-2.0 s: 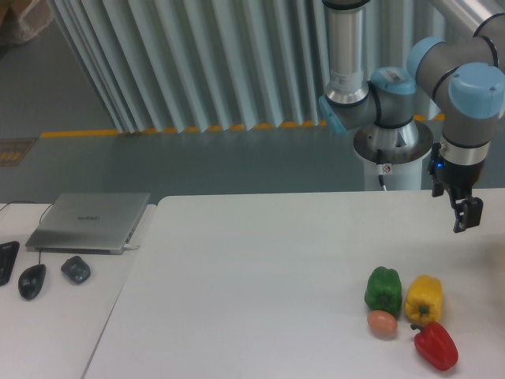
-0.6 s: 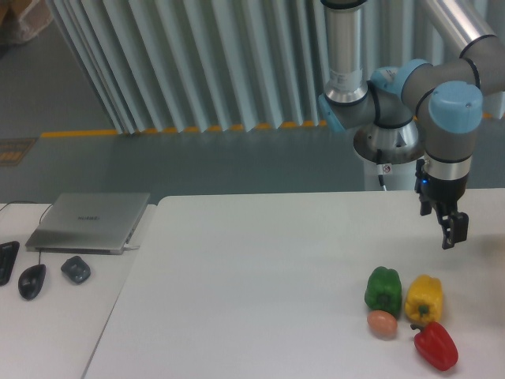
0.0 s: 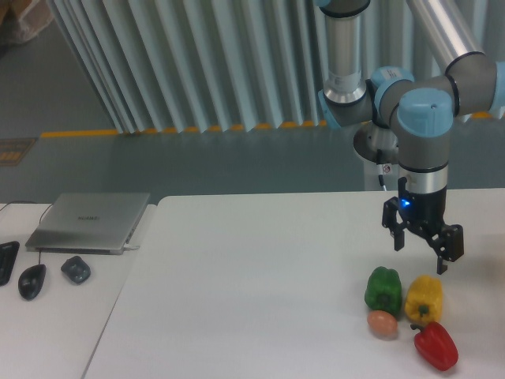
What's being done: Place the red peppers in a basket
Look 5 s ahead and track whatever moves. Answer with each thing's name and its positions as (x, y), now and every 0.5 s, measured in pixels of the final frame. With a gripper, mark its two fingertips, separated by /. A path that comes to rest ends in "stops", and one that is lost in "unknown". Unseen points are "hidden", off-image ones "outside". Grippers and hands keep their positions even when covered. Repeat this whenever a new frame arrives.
red bell pepper: (436, 346) (436, 346) (436, 346) (436, 346) (436, 346) (436, 346) (436, 346) (436, 346) (437, 346) (439, 347) (438, 334)
gripper: (439, 271)/(400, 250) (462, 285)/(410, 278) (481, 304)/(430, 309) (457, 321)/(408, 323) (467, 327)/(417, 331) (473, 333)/(423, 338) (470, 336)/(421, 340) (468, 337)/(419, 342) (462, 343)/(415, 347) (457, 346)/(422, 349) (455, 345)/(427, 347)

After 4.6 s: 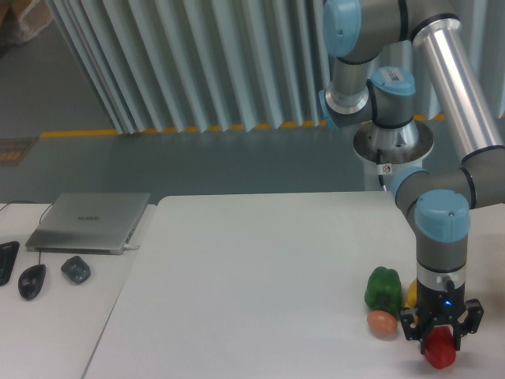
red bell pepper: (440, 347) (438, 332) (437, 317) (431, 279) (472, 254) (503, 245) hidden hidden hidden hidden hidden
gripper: (457, 347)/(424, 350) (458, 343)/(428, 346) (453, 324)/(422, 323) (437, 283)/(408, 274) (480, 262)/(459, 246) outside outside outside outside outside outside

